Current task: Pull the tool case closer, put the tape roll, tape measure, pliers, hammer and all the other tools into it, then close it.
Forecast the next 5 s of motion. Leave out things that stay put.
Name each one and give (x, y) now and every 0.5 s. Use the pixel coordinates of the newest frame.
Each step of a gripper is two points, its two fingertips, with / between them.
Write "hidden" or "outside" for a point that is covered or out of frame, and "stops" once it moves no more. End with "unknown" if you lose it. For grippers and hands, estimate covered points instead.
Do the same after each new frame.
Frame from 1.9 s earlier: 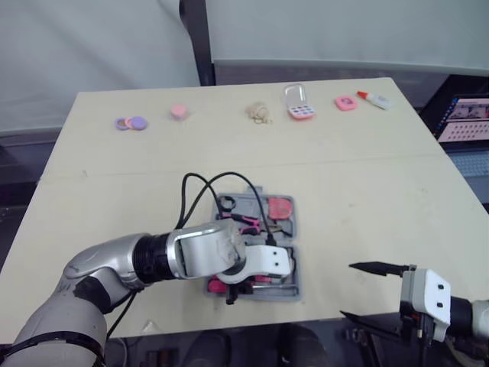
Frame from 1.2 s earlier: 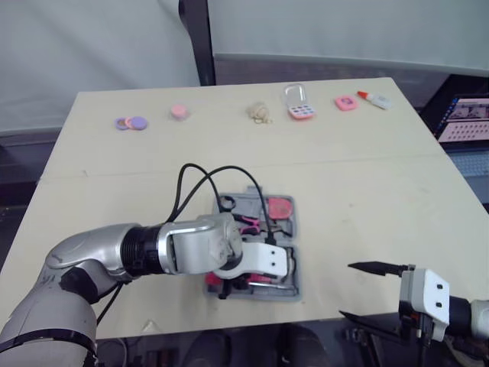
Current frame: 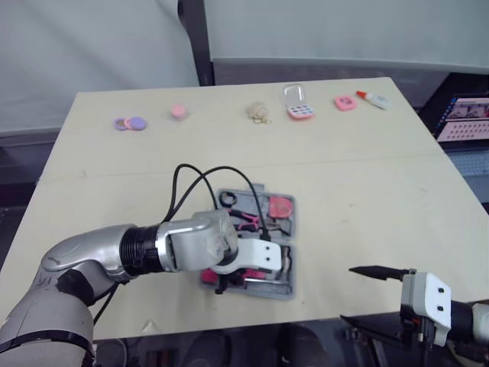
left gripper: (235, 281)/(235, 272) (234, 276)/(235, 267) (235, 279)/(236, 270) (236, 282)/(238, 273) (252, 284)/(253, 271) (279, 284)/(279, 266) (255, 282)/(255, 274) (238, 281)/(238, 278) (233, 281)/(233, 278) (238, 281)/(238, 278) (243, 283)/(243, 280)
right gripper: (339, 315)/(348, 269) (339, 314)/(348, 268) (339, 315)/(348, 269) (339, 316)/(348, 270) (338, 315)/(348, 269) (336, 310)/(346, 264) (333, 304)/(344, 260) (330, 300)/(342, 256) (328, 300)/(341, 256) (329, 303)/(342, 259) (332, 305)/(346, 261)

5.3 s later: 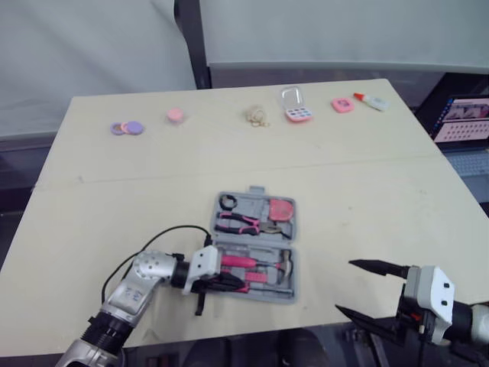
grey tool case: (251, 247) (251, 248) (253, 250) (253, 250) (252, 249) (251, 248) (248, 248) (248, 248) (250, 247) (255, 248) (258, 261)
pink-handled screwdriver: (244, 287) (244, 288) (246, 289) (246, 289) (246, 289) (245, 288) (243, 289) (244, 289) (245, 288) (251, 289) (260, 306)
left gripper: (245, 286)/(245, 283) (245, 287)/(245, 284) (247, 287)/(247, 284) (229, 286)/(229, 283) (197, 284)/(197, 281) (165, 282)/(165, 279) (185, 256)/(185, 253) (201, 238)/(201, 236) (215, 237)/(215, 234) (219, 239)/(219, 237) (219, 256)/(219, 254)
right gripper: (335, 305)/(348, 261) (335, 307)/(348, 262) (335, 304)/(349, 261) (336, 299)/(348, 265) (339, 293)/(345, 273) (341, 286)/(343, 280) (334, 266)/(335, 263) (315, 253)/(316, 250) (302, 247)/(302, 244) (292, 243)/(293, 241) (292, 250)/(293, 248)

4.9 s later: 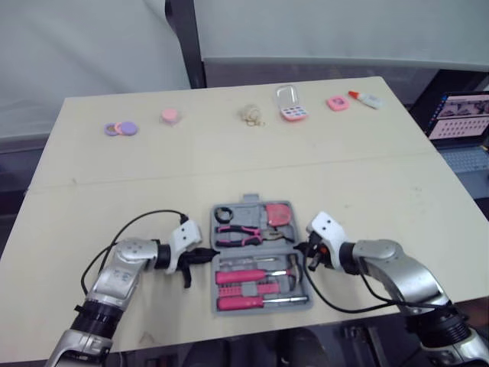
grey tool case: (258, 258) (258, 273) stops
pink-handled screwdriver: (260, 302) (261, 320) stops
left gripper: (220, 253)/(220, 251) (217, 270)/(217, 268) (217, 271)/(217, 268) (186, 274)/(186, 271) (205, 293)/(205, 290) (219, 306)/(219, 303) (223, 308)/(223, 305) stops
right gripper: (293, 248)/(293, 245) (292, 261)/(293, 259) (292, 263)/(293, 261) (317, 262)/(318, 259) (326, 251)/(327, 248) stops

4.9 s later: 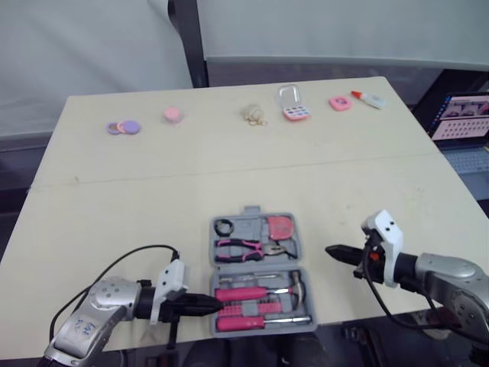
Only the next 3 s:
grey tool case: (260, 275) (260, 276) (260, 276) (260, 276) (259, 280) (259, 287) (258, 291)
left gripper: (224, 307)/(224, 304) (225, 307)/(225, 304) (232, 309)/(232, 306) (239, 312)/(239, 309) (240, 310)/(240, 307) (237, 307)/(237, 304) (235, 306)/(235, 303)
right gripper: (325, 250)/(325, 248) (324, 245)/(325, 243) (320, 242)/(321, 239) (298, 226)/(299, 224) (282, 227)/(285, 221) (278, 244)/(286, 232) (275, 255)/(287, 238)

